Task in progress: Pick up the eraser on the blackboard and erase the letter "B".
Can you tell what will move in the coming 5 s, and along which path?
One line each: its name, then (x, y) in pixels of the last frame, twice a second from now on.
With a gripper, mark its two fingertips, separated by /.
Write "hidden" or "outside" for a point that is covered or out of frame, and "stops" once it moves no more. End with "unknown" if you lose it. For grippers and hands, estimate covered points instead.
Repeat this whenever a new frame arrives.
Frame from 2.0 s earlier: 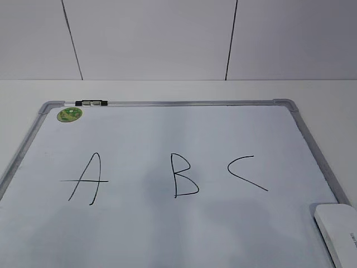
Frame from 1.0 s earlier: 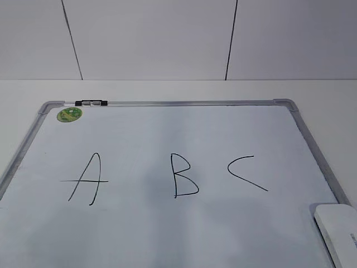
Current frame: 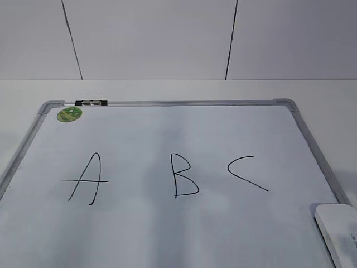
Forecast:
left gripper: outside outside (2, 155)/(2, 154) (9, 160)/(13, 160) (4, 164)/(8, 163) (7, 170)/(11, 169) (8, 174)/(12, 174) stops

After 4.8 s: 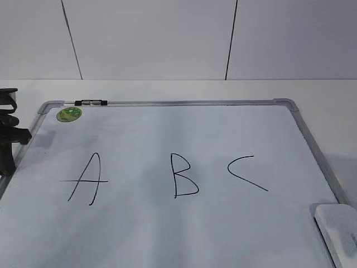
white board eraser: (350, 240) (350, 240) (350, 240) (350, 240) (350, 240) (350, 238) (350, 233) (349, 229) (316, 191) (244, 160) (202, 165)
right gripper: outside (340, 237)/(356, 236) (336, 238)/(356, 237) (330, 235)/(356, 234) (332, 248)/(356, 246) (332, 252)/(356, 249) (332, 247)/(356, 243) (332, 241)/(356, 237) (297, 199)/(332, 192) (225, 164)/(267, 154) (185, 170)/(221, 160)

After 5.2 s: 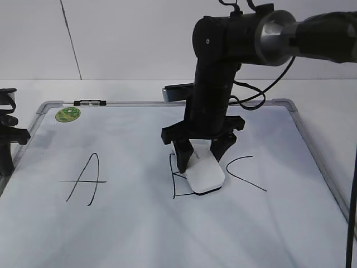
white board eraser: (198, 166) (160, 190) (176, 174) (189, 165) (165, 184) (168, 174) (193, 154) (201, 110) (258, 126) (310, 143) (305, 152)
right gripper: (182, 172)/(216, 162) (142, 199)/(179, 180) (159, 180)/(196, 169) (171, 170)/(207, 161) (146, 192)/(184, 177) (150, 180)/(187, 168) (176, 158)/(212, 153) (183, 112)/(221, 110) (240, 129)/(280, 127) (291, 146)/(333, 146) (288, 154)/(328, 153)

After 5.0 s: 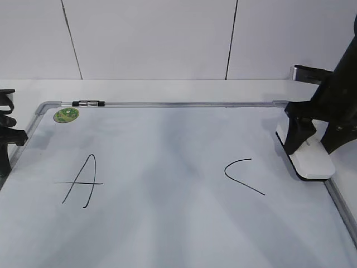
white board eraser: (305, 151) (305, 156) stops
left gripper: (2, 177)/(7, 176) (2, 177)/(7, 176) (2, 177)/(7, 176) (2, 177)/(7, 176) (2, 177)/(7, 176) (2, 178)/(7, 177) (0, 149)/(1, 147) outside outside outside outside
right gripper: (288, 154)/(328, 153) (288, 159)/(327, 158) (289, 160)/(328, 160) (288, 154)/(327, 155) (284, 125)/(321, 130) (296, 93)/(333, 99) (309, 72)/(347, 79) outside outside outside outside

